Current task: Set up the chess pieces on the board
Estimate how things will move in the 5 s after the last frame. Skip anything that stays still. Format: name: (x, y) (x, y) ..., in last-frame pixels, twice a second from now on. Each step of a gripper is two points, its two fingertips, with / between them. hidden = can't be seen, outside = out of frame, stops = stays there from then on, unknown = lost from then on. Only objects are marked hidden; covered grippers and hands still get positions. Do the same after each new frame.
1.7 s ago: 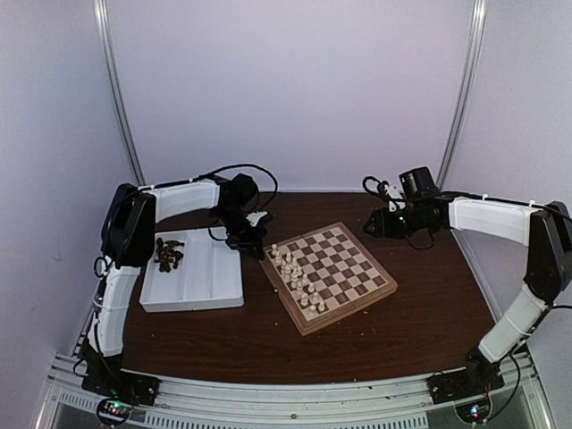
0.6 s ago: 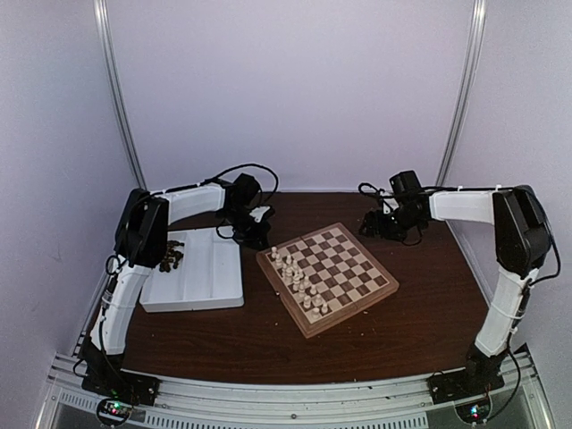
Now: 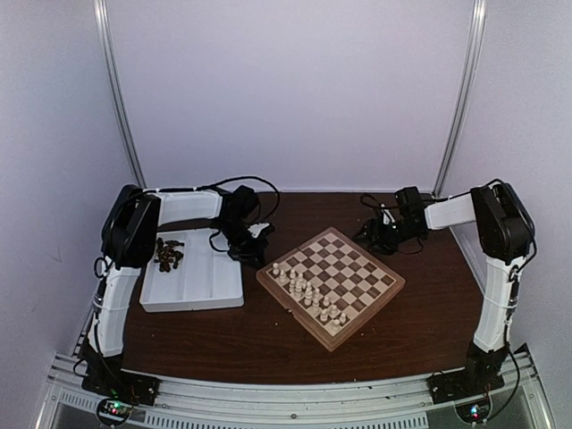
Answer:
wooden chessboard: (331, 286) (337, 302) (341, 311) stops
white pawn: (292, 274) (299, 294) (304, 306) (306, 308) (306, 308) (306, 308) (306, 308) (306, 308) (305, 308) (301, 304) (296, 301)
white pawn: (300, 279) (308, 299) (314, 310) stops
white pawn: (299, 283) (308, 303) (314, 315) stops
robot's left gripper: (265, 271)/(265, 271) (271, 295)/(271, 295) (269, 309)/(269, 309) (263, 295)/(263, 295) (251, 264)/(256, 265) (266, 267)/(271, 272) (255, 260)/(260, 265) (242, 252)/(248, 257) stops
robot's right gripper: (354, 240)/(367, 249) (361, 261)/(374, 269) (366, 260)/(385, 263) (361, 218)/(392, 207) (337, 249)/(353, 236) (322, 286)/(330, 276) (310, 303)/(316, 295) (306, 307)/(311, 300) (306, 308)/(309, 303) (305, 307)/(306, 304) (295, 299)/(297, 297)

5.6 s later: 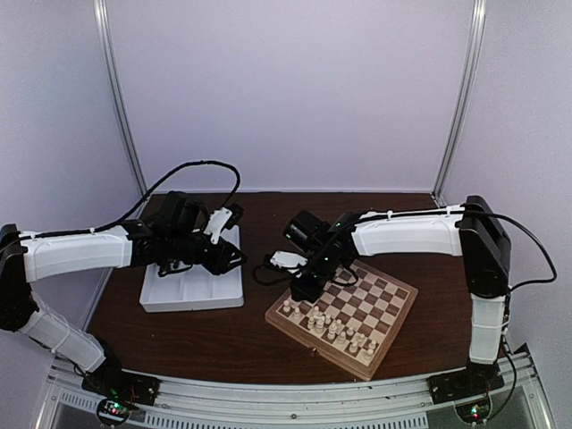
white pawn: (316, 312) (316, 312) (316, 312) (316, 312) (316, 312) (316, 312) (315, 312) (313, 311) (311, 310) (305, 307) (303, 307)
robot's right gripper: (295, 299)/(297, 296) (293, 299)/(296, 295) (292, 301)/(297, 292) (300, 291)/(306, 280) (314, 306)/(319, 297) (314, 309)/(319, 300) (315, 310)/(319, 303) (315, 311)/(318, 305) (313, 308)/(315, 305) (304, 304)/(306, 302) (302, 306)/(306, 300)

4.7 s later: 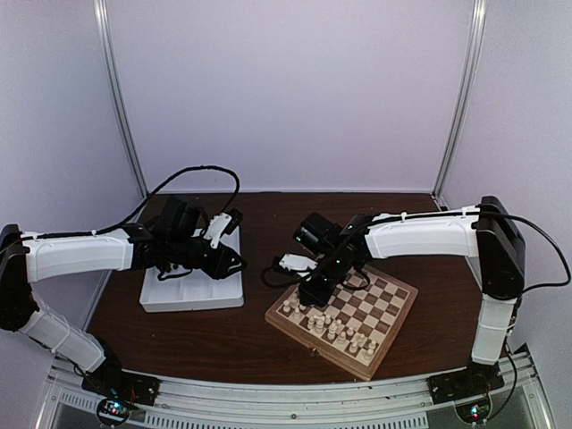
robot's right gripper: (303, 304)/(305, 301) (302, 307)/(307, 299) (310, 311)/(315, 302) (316, 312)/(319, 305) (315, 314)/(318, 307) (316, 317)/(318, 310) (315, 318)/(317, 312) (314, 317)/(316, 312) (313, 317)/(315, 314) (312, 314)/(313, 311) (312, 305)/(312, 303)

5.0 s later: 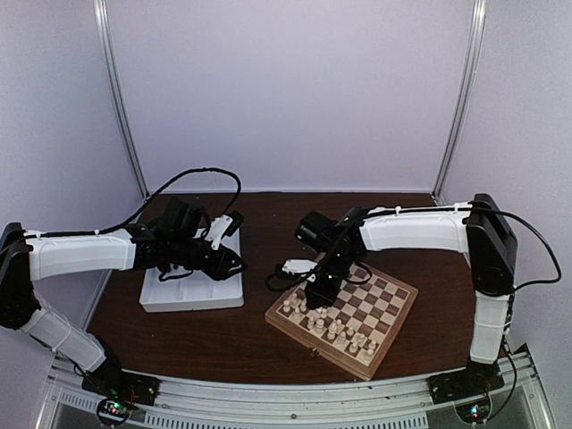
white pawn: (316, 309) (319, 293) (316, 273) (317, 273) (323, 275) (328, 276) stops
robot's left gripper: (240, 263)/(246, 267) (240, 263)/(246, 267) (252, 258)/(258, 261) (262, 254)/(267, 256) (261, 255)/(266, 258) (260, 256)/(266, 259) (259, 256)/(265, 259) (258, 256)/(264, 259) (257, 257)/(263, 260) (255, 259)/(261, 262) (253, 261)/(259, 265)
robot's right gripper: (312, 306)/(312, 304) (314, 289)/(315, 287) (310, 257)/(312, 255) (317, 265)/(319, 263) (322, 270)/(324, 267) (326, 271)/(330, 268) (326, 276)/(335, 270) (324, 256)/(336, 251) (329, 264)/(341, 262) (328, 267)/(339, 265) (326, 272)/(336, 269)

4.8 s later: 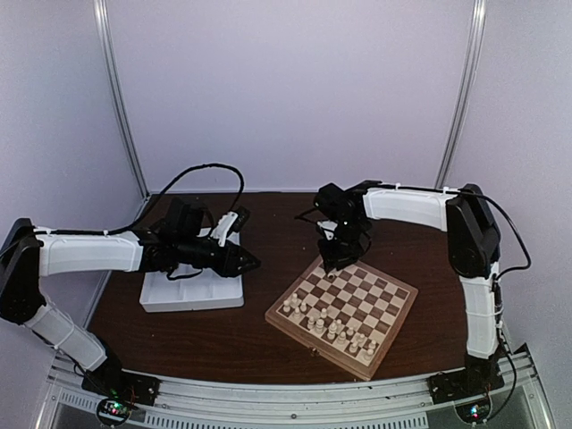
white pawn: (331, 275) (331, 275) (333, 264) (343, 269) (348, 276) (350, 283) (355, 289) stops
robot's right gripper: (327, 271)/(338, 268) (328, 272)/(333, 271) (330, 260)/(333, 259) (349, 270)/(351, 269) (347, 271)/(349, 270) (347, 278)/(350, 276) (352, 287)/(356, 285) (353, 293)/(360, 288) (357, 275)/(371, 265) (361, 278)/(375, 272) (356, 286)/(365, 281)

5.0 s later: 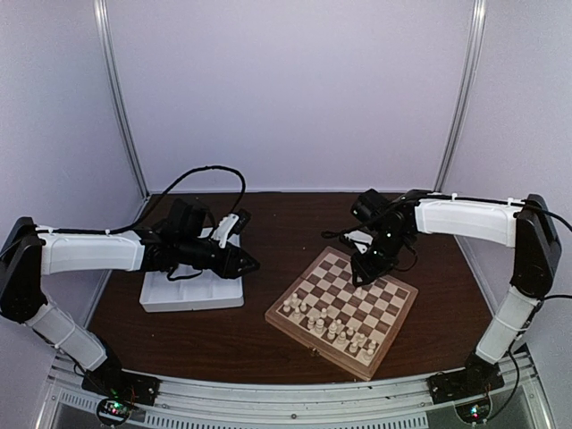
white pawn: (358, 291) (358, 291) (358, 291) (355, 291) (337, 291) (323, 299) (317, 305) (314, 308) stops
robot's right gripper: (356, 285)/(365, 280) (358, 292)/(366, 287) (357, 292)/(363, 289) (357, 289)/(360, 288) (339, 286)/(341, 284) (323, 297)/(325, 295) (318, 304)/(320, 302) (314, 308)/(316, 306) (316, 313)/(318, 311) stops

